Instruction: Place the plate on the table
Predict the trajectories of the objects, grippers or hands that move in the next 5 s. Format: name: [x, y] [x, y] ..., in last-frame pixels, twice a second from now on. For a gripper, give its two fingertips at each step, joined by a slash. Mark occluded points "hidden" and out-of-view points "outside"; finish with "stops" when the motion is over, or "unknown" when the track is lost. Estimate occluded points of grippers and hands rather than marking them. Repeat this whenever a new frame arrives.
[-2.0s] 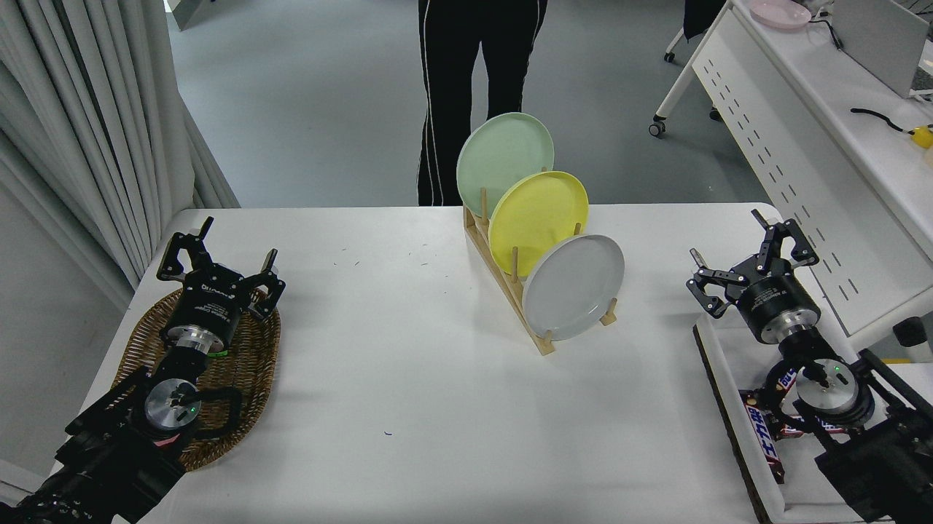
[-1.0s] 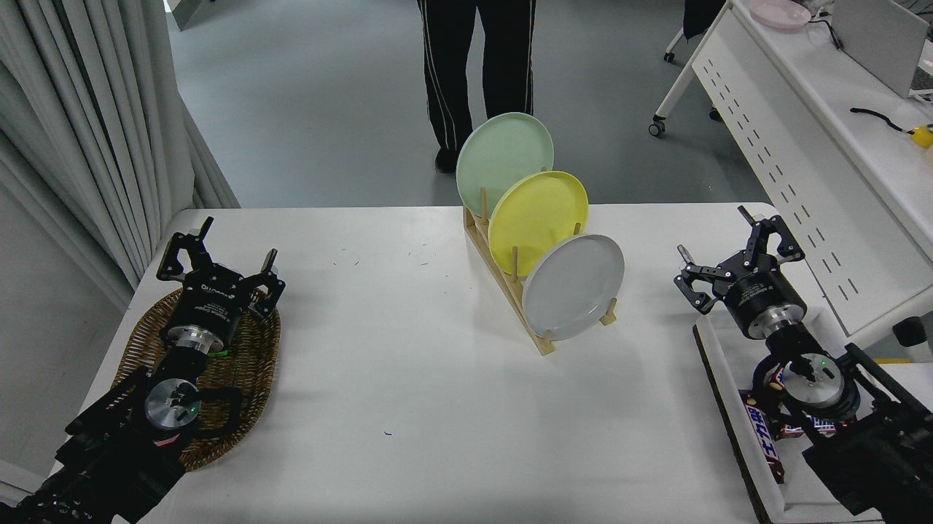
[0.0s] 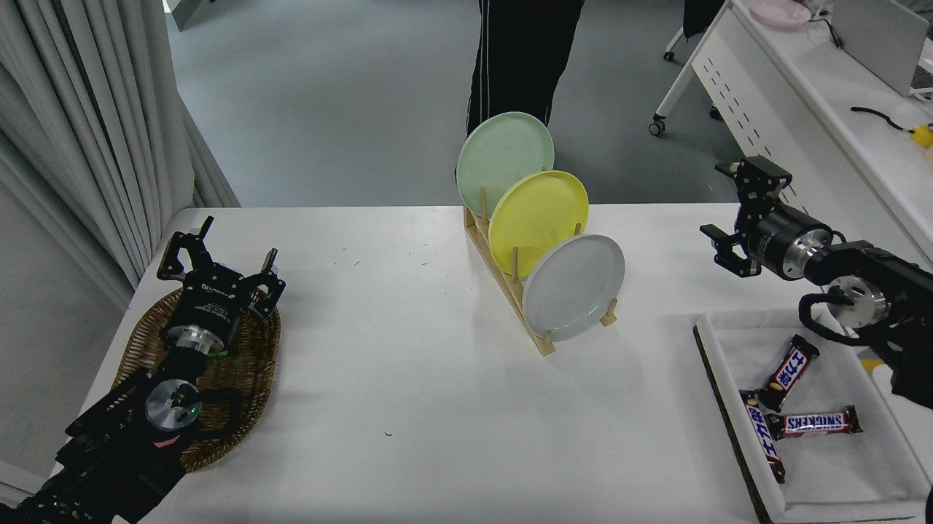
robot's right gripper: [728, 162]/[711, 218] [697, 184]/[699, 241] [649, 193]/[658, 252] [604, 195]/[616, 253] [583, 204]/[591, 249] [572, 212]/[576, 244] [567, 216]/[570, 239] [568, 221]/[570, 236] [572, 222]/[573, 232] stops

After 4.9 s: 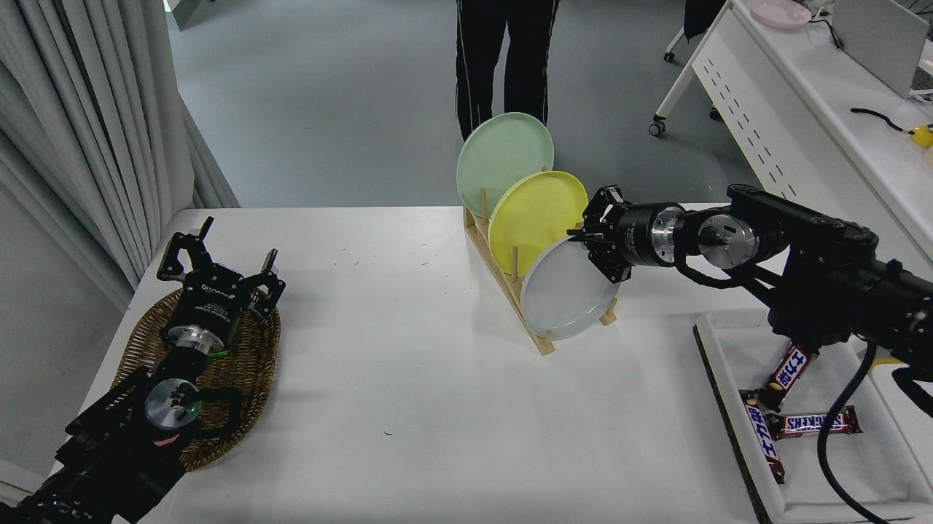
grey plate: [570, 287] [571, 286] [571, 271] [568, 222] [553, 198] [529, 251] [510, 319] [501, 392] [490, 435] [487, 460] [488, 456]
robot's right gripper: [575, 227]/[575, 228] [576, 227]/[576, 227] [578, 205]/[578, 205] [582, 153]/[582, 153] [575, 125]/[575, 125] [555, 162]/[555, 162] [549, 268]/[549, 268] [548, 354]/[548, 354] [540, 404]/[540, 404] [539, 430]/[539, 430] [540, 428]/[540, 428]

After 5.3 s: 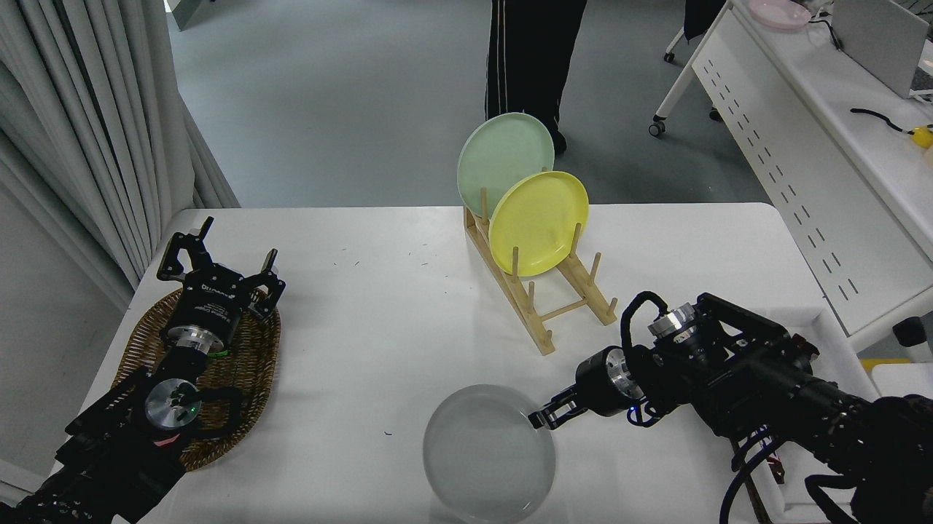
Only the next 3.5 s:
robot's right gripper: [540, 427]/[540, 427] [562, 411]/[525, 434] [551, 387]/[517, 414] [537, 270]/[508, 310] [544, 114]/[514, 175] [643, 68]/[593, 122] [715, 123]/[658, 164] [738, 190]/[680, 224]

